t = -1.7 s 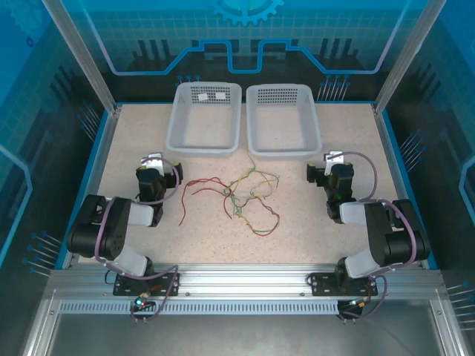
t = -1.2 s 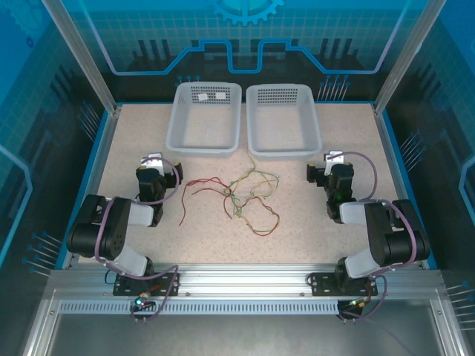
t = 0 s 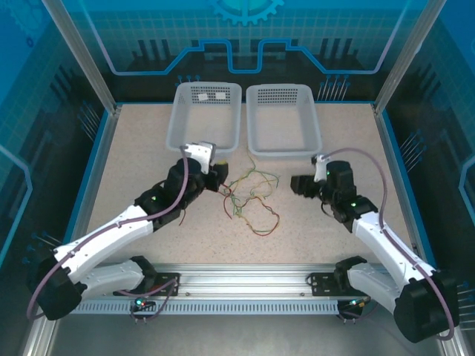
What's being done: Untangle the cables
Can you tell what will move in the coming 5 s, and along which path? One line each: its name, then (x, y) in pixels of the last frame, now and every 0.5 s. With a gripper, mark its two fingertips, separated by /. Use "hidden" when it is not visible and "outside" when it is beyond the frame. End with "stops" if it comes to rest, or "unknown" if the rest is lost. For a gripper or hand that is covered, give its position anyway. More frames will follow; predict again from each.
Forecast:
yellow-green cable: (243, 185) (243, 185) (243, 185) (243, 182) (243, 178) (237, 172) (234, 164) (228, 156) (216, 153) (208, 157) (206, 163)
yellow-green cable: (257, 179) (257, 179) (257, 179) (255, 178) (254, 177) (247, 176) (244, 170) (245, 162) (253, 156) (267, 155) (279, 160)
robot's left gripper: (210, 159)/(224, 162) (214, 199)/(226, 201) (224, 196)/(239, 198) (234, 199)/(239, 199) (237, 185)/(237, 185) (233, 171)/(234, 171) (237, 162)/(238, 162) (236, 159)/(237, 159) (199, 154)/(199, 154) (166, 158)/(167, 158) (159, 160)/(160, 160)
robot's right gripper: (293, 177)/(307, 177) (287, 201)/(299, 200) (284, 200)/(296, 198) (298, 191)/(313, 191) (300, 189)/(316, 190) (293, 181)/(309, 175) (262, 187)/(277, 167) (247, 178)/(254, 168) (269, 163)/(270, 163) (304, 157)/(304, 157) (325, 157)/(326, 157)

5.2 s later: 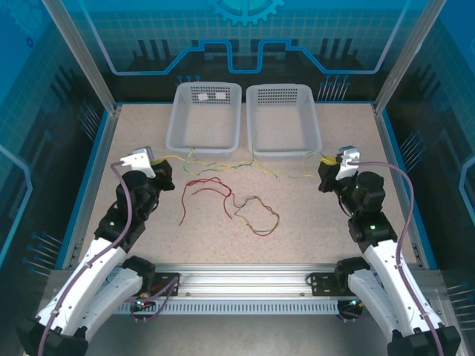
yellow-green cable: (207, 162) (215, 170) (219, 167) (219, 164) (223, 162) (228, 160) (231, 158) (229, 155) (233, 154) stops
yellow-green cable: (279, 161) (272, 170) (275, 164) (276, 159) (278, 157) (282, 155) (284, 153) (279, 150) (284, 152) (286, 155) (287, 160)
robot's left gripper: (164, 160)/(165, 160) (180, 163)/(188, 163) (171, 161)/(193, 162) (174, 151)/(196, 154) (194, 160)/(204, 163) (196, 160)/(207, 163) (206, 161)/(206, 162) (205, 160)/(205, 160) (209, 160)/(209, 160) (211, 163)/(212, 163) (218, 165)/(218, 165)
robot's right gripper: (323, 158)/(323, 158) (297, 166)/(298, 165) (306, 157)/(307, 156) (307, 155)/(308, 154) (313, 152)/(314, 151) (317, 152)/(317, 151) (316, 152)/(317, 152) (298, 166)/(318, 154) (312, 149)/(336, 140) (323, 131)/(348, 121) (262, 132)/(277, 132)

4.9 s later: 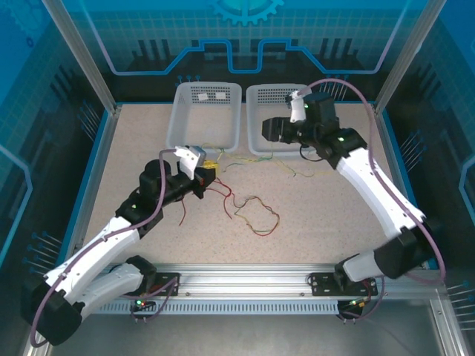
yellow-green cable: (235, 156) (236, 154) (236, 154) (236, 154) (237, 153) (241, 156) (225, 147) (210, 138) (202, 124) (200, 106) (198, 88)
yellow-green cable: (288, 161) (284, 156) (286, 157) (286, 156) (301, 160) (318, 166) (322, 161) (325, 156) (328, 159) (329, 167) (331, 175)
robot's left gripper: (217, 165)/(218, 166) (218, 162)/(219, 163) (220, 163)/(220, 164) (217, 164)/(217, 164) (211, 167)/(212, 167) (202, 165)/(202, 165) (188, 159)/(189, 160) (171, 151)/(172, 151) (144, 139)/(144, 139) (153, 120)/(153, 120) (151, 105)/(151, 105)
robot's right gripper: (264, 127)/(280, 126) (265, 137)/(279, 139) (264, 135)/(278, 136) (268, 138)/(268, 138) (296, 128)/(297, 128) (333, 125)/(334, 126) (368, 128)/(369, 129) (394, 134)/(394, 135) (412, 143)/(413, 143) (395, 139)/(396, 140) (396, 139)/(397, 140)

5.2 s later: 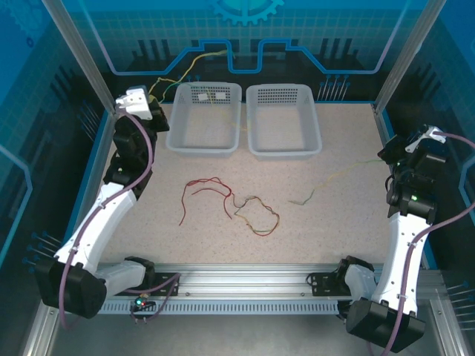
yellow-green cable: (194, 83) (202, 103) (210, 123) (210, 121) (210, 124) (209, 125) (209, 130) stops
yellow-green cable: (332, 178) (327, 177) (323, 175) (324, 177) (323, 181) (317, 182) (308, 186) (304, 187) (297, 182) (275, 189) (275, 195)
robot's left gripper: (149, 98)/(150, 98) (150, 94)/(150, 94) (170, 109)/(170, 109) (213, 126)/(214, 127) (204, 132)/(205, 132) (213, 138)/(213, 139) (211, 133)/(219, 138) (208, 107)/(224, 116) (213, 115)/(234, 127) (243, 151)/(258, 178) (266, 170)/(272, 196)
robot's right gripper: (396, 139)/(397, 140) (395, 141)/(396, 142) (393, 143)/(394, 144) (392, 144)/(393, 144) (390, 144)/(390, 144) (380, 141)/(381, 142) (365, 139)/(366, 139) (361, 136)/(362, 137) (353, 128)/(354, 128) (328, 110)/(329, 110) (292, 114)/(293, 113)

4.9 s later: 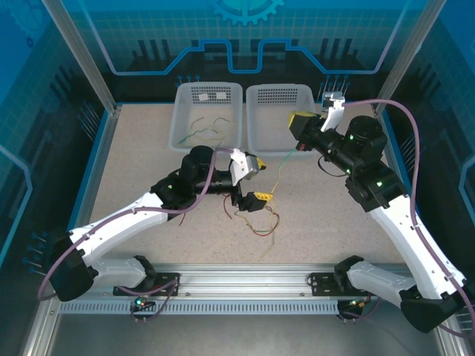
yellow-green cable: (276, 196) (267, 186) (263, 182) (255, 171) (233, 223) (236, 191) (236, 183) (233, 174) (227, 164) (217, 145) (205, 114)
robot's left gripper: (265, 168)/(272, 196) (270, 177)/(273, 192) (270, 178)/(271, 179) (253, 151)/(253, 152) (243, 133)/(244, 134) (229, 159)/(244, 186) (237, 182)/(237, 182) (237, 164)/(237, 165) (234, 161)/(235, 161) (207, 146)/(208, 146) (198, 106)/(199, 106)
robot's right gripper: (291, 115)/(292, 114) (292, 112)/(292, 112) (303, 117)/(304, 116) (287, 135)/(288, 135) (250, 170)/(251, 170) (256, 143)/(257, 143) (261, 136)/(262, 135) (238, 158)/(238, 158) (231, 158)/(231, 158) (258, 145)/(277, 143) (295, 157)/(316, 158)

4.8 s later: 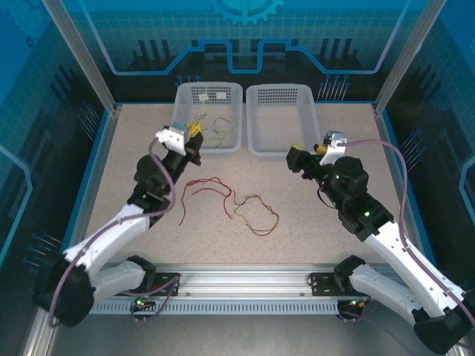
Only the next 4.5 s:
yellow-green cable: (202, 113) (208, 116) (214, 119) (215, 124) stops
red, yellow and green twisted cable: (258, 215) (258, 215) (258, 215) (258, 215) (258, 215) (258, 215) (258, 215) (261, 214) (266, 202) (272, 183)
robot's left gripper: (198, 125)/(199, 125) (204, 98)/(204, 98) (221, 107)/(223, 107) (212, 98)/(230, 110) (198, 107)/(224, 116) (215, 183)/(231, 189) (223, 203)/(239, 217) (239, 206)/(242, 209) (247, 181)/(247, 182) (248, 169)/(248, 170)
robot's right gripper: (293, 146)/(314, 146) (302, 158)/(324, 160) (305, 159)/(326, 160) (306, 159)/(328, 160) (272, 169)/(291, 161) (264, 172)/(274, 169) (272, 171)/(285, 168) (271, 170)/(285, 167) (270, 172)/(282, 167) (255, 179)/(265, 169)

